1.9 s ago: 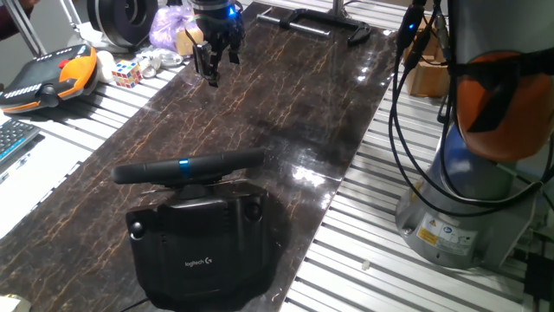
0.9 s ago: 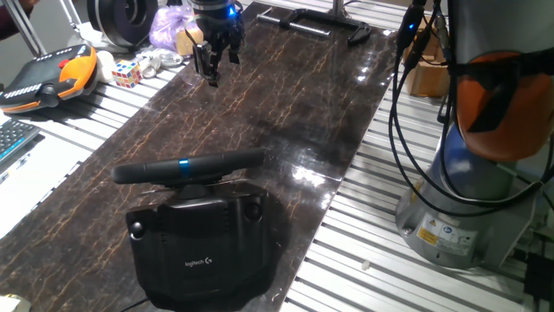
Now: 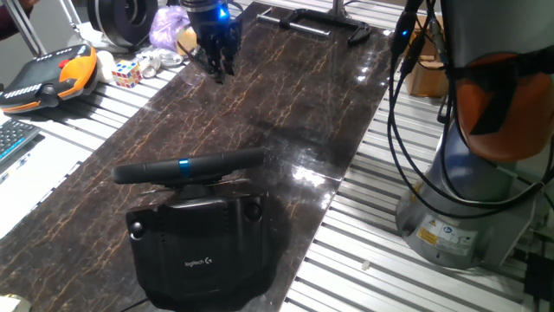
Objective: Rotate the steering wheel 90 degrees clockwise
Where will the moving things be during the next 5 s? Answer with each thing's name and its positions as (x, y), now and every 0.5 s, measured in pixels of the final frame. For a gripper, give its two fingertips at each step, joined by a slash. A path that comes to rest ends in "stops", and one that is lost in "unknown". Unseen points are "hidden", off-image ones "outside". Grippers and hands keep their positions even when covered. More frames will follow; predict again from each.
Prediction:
gripper: (221, 82)/(229, 75) (225, 79)/(225, 79) (218, 85)/(218, 85) (209, 91)/(209, 91) (201, 95)/(202, 95) (197, 101)/(197, 101) (196, 107)/(196, 107) (195, 114)/(195, 114) (195, 115)/(195, 115) (194, 116)/(195, 116) (188, 116)/(188, 116)

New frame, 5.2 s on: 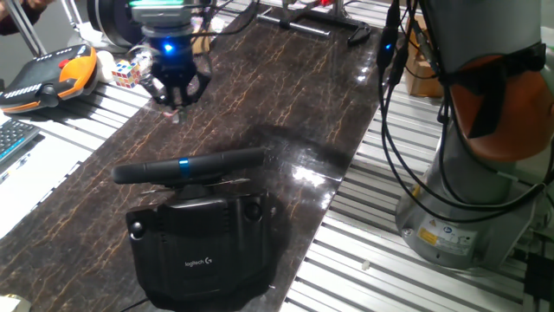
gripper: (180, 120)/(180, 120) (161, 132)/(161, 132) (152, 143)/(152, 143) (142, 147)/(142, 147) (140, 149)/(141, 149) (142, 148)/(142, 148) (141, 149)/(142, 149) (132, 154)/(133, 154) (119, 153)/(139, 154) (109, 151)/(144, 154) (104, 159)/(137, 161)

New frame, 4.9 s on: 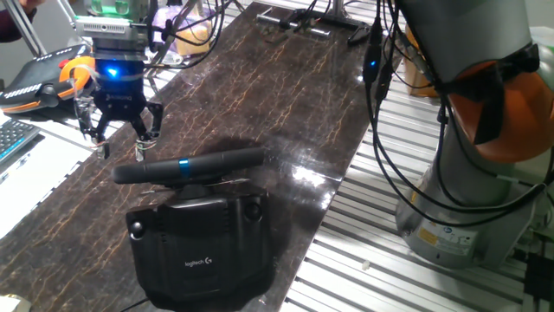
gripper: (105, 157)/(138, 159) (100, 164)/(133, 164) (100, 167)/(133, 165) (100, 170)/(134, 168) (101, 171)/(134, 171) (102, 173)/(134, 172) (109, 174)/(129, 174) stops

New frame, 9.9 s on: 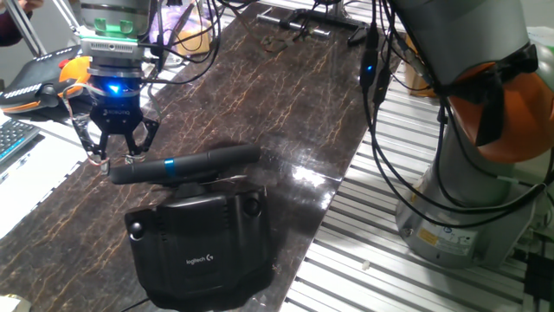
gripper: (107, 173)/(125, 173) (108, 173)/(125, 173) (109, 172)/(125, 173) (110, 172)/(127, 172) (111, 171)/(128, 172) (111, 171)/(131, 172) (111, 170)/(131, 172) (111, 170)/(132, 171) stops

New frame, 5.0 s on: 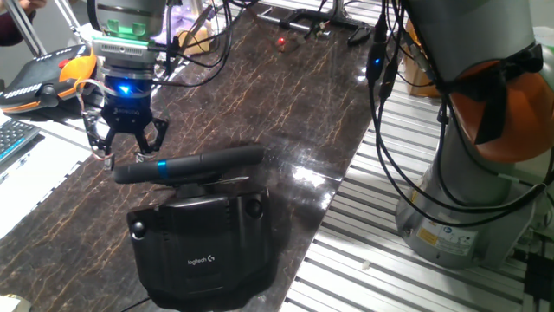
gripper: (111, 168)/(137, 170) (106, 171)/(132, 172) (105, 176)/(128, 175) (111, 173)/(129, 172) (117, 170)/(133, 170) (118, 167)/(134, 168) (103, 164)/(143, 164) (98, 164)/(143, 163) (102, 167)/(146, 163) (109, 173)/(142, 169) (115, 174)/(134, 172)

